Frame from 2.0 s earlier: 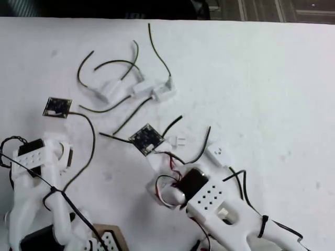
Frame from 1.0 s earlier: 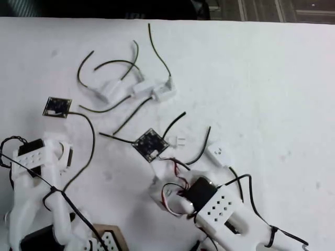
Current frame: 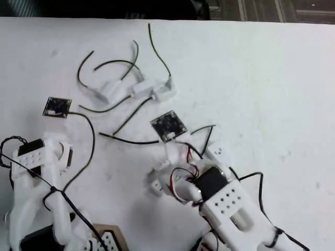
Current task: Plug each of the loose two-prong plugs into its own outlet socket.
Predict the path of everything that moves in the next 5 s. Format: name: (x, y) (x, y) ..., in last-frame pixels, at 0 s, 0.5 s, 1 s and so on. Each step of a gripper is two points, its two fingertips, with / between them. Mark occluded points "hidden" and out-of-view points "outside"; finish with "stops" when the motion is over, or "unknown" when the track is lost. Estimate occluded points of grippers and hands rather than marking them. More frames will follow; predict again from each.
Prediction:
white two-prong plug with black cord: (164, 167) (165, 165) (166, 164) (164, 164) (161, 166) (159, 166) (158, 166) (164, 170) (162, 171) (161, 173) (158, 176)
left gripper: (65, 168)/(59, 167) (65, 168)/(59, 167) (65, 168)/(59, 167) (65, 168)/(59, 167) (65, 168)/(59, 167) (65, 168)/(59, 167) (65, 168)/(59, 167) (68, 165)/(62, 164) (83, 149)/(77, 147) (101, 144)/(95, 140) (124, 154)/(118, 150)
right gripper: (164, 178)/(183, 164) (163, 172)/(182, 165) (156, 170)/(175, 164) (157, 169)/(172, 164) (158, 169)/(168, 165) (155, 169)/(165, 165) (154, 169)/(164, 164) (158, 173)/(169, 166) (154, 169)/(165, 162) (150, 169)/(162, 161) (145, 172)/(158, 164)

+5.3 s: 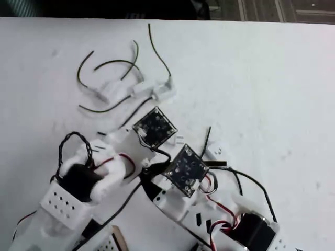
white two-prong plug with black cord: (157, 178) (169, 175) (172, 182) (167, 187) (162, 190) (163, 191) (161, 190) (160, 186) (160, 183) (166, 185) (156, 169)
white outlet socket with black cord: hidden (165, 187) (165, 187) (165, 187) (165, 187) (165, 188) (164, 188) (166, 187) (167, 186) (171, 186) (163, 173)
left gripper: (138, 161)/(132, 155) (99, 148)/(92, 145) (71, 165)/(64, 164) (66, 173)/(60, 172) (67, 175)/(60, 174) stops
right gripper: (143, 174)/(155, 166) (155, 167)/(167, 161) (163, 175)/(173, 171) (160, 183)/(170, 178) (155, 189)/(165, 183) (157, 191)/(167, 184) (154, 191)/(164, 184) (153, 184)/(163, 178) (154, 181)/(164, 175) (161, 188)/(171, 179) (148, 167)/(159, 161)

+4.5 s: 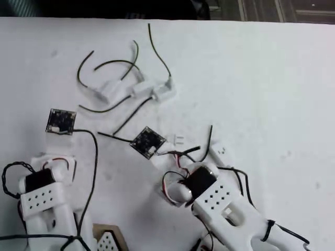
white two-prong plug with black cord: (166, 185) (156, 169) (153, 130) (150, 100) (148, 102) stops
white outlet socket with black cord: (171, 186) (163, 173) (159, 135) (155, 106) (154, 109) stops
white outlet socket with black cord: (221, 154) (221, 154) (221, 154) (221, 154) (221, 154) (220, 154) (216, 152) (195, 147) (151, 144) (138, 146) (163, 147)
right gripper: (161, 188)/(171, 179) (148, 167)/(159, 161) (147, 128)/(158, 122) (150, 98)/(162, 92) (179, 114)/(197, 106) (208, 141)/(228, 133) (209, 151)/(225, 142) (186, 147)/(201, 138) (138, 146)/(156, 135) (126, 145)/(147, 135) (153, 146)/(173, 138)

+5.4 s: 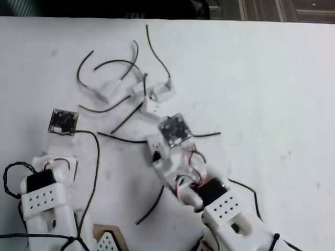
white outlet socket with black cord: (159, 151) (154, 151) (150, 151) (141, 156) (134, 161) (134, 161) (131, 157) (125, 148) (123, 150) (125, 161) (126, 168)
left gripper: (70, 177)/(63, 176) (70, 177)/(63, 176) (70, 177)/(63, 176) (70, 177)/(63, 176) (81, 176)/(68, 173) (111, 172)/(87, 164) (131, 164)/(108, 155) (129, 156)/(111, 148) (124, 159)/(109, 150) (118, 169)/(105, 157) (114, 171)/(101, 159)
right gripper: (155, 154)/(176, 144) (154, 154)/(174, 145) (153, 155)/(172, 146) (141, 164)/(158, 152) (154, 154)/(172, 144) (198, 125)/(215, 122) (207, 120)/(221, 119) stops

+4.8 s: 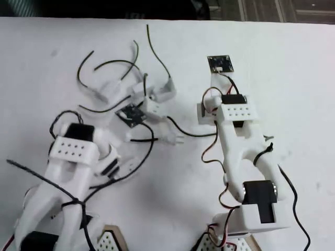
white outlet socket with black cord: (126, 168) (125, 168) (123, 167) (133, 179) (131, 178) (131, 177) (132, 178) (134, 180) (136, 181) (141, 182) (146, 183)
left gripper: (115, 175)/(102, 162) (113, 167)/(99, 156) (110, 158)/(97, 149) (138, 174)/(124, 162) (143, 185)/(126, 168) (137, 186)/(126, 167) (138, 188)/(129, 169) (142, 188)/(132, 170) (144, 187)/(134, 170) (146, 190)/(137, 174) (149, 193)/(141, 178)
right gripper: (206, 121)/(220, 120) (205, 121)/(219, 120) (204, 121)/(218, 120) (212, 120)/(226, 119) (220, 116)/(234, 116) stops

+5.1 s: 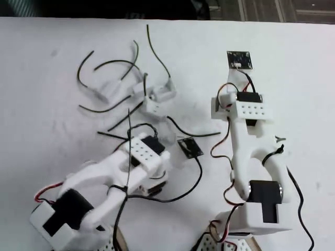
white outlet socket with black cord: (147, 184) (131, 163) (118, 159) (114, 165) (121, 167) (131, 168) (140, 169) (143, 173) stops
left gripper: (149, 194)/(142, 178) (137, 172)/(128, 158) (125, 167)/(115, 154) (122, 171)/(111, 159) (123, 172)/(112, 160) (125, 173)/(115, 161) (128, 173)/(117, 162) (123, 174)/(110, 162) (119, 178)/(104, 164) (131, 188)/(117, 169) (142, 178)/(131, 161)
right gripper: (219, 116)/(233, 116) (215, 117)/(229, 116) (214, 117)/(228, 116) (214, 117)/(228, 116) (214, 117)/(228, 116) (213, 117)/(227, 116) (213, 117)/(227, 116) (209, 119)/(223, 116) (205, 120)/(219, 117) stops

